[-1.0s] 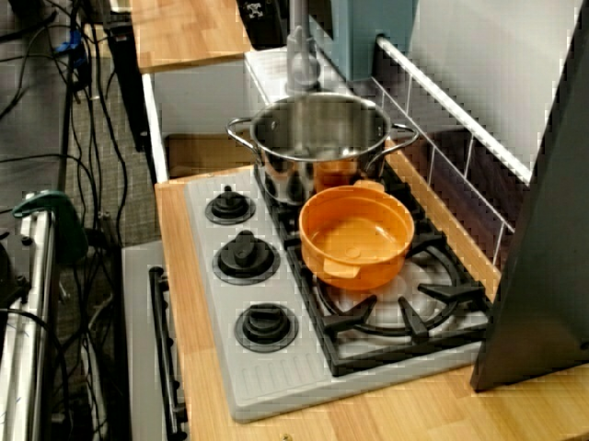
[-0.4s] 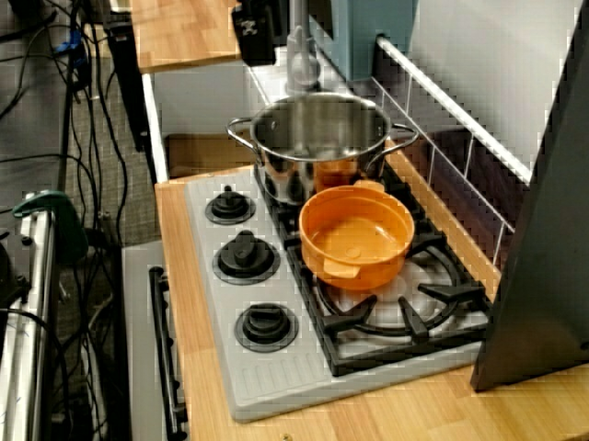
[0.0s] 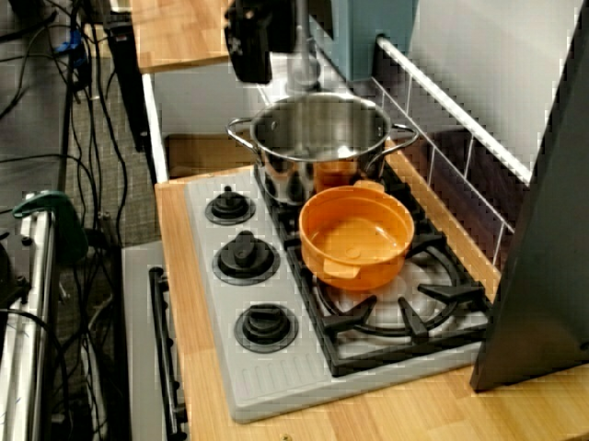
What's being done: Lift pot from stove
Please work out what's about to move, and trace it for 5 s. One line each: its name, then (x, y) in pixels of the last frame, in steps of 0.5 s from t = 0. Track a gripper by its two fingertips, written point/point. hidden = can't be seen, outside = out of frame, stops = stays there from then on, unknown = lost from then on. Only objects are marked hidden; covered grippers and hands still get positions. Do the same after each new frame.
orange plastic pot: (356, 237) (356, 237) (356, 237) (356, 237) (356, 237) (357, 236) (359, 232) (352, 218) (342, 198) (343, 183) (345, 176)
stainless steel pot: (320, 149) (320, 149) (320, 149) (320, 149) (320, 149) (320, 149) (320, 147) (310, 139) (306, 135) stops
black robot gripper: (256, 83)/(284, 51) (252, 123)/(297, 94) (248, 163)/(310, 137) (258, 181)/(319, 153) (281, 226)/(339, 197) (296, 258)/(346, 230) (300, 255)/(331, 236) (303, 246)/(322, 225) (295, 226)/(312, 200) (292, 205)/(311, 178) (289, 192)/(310, 164)

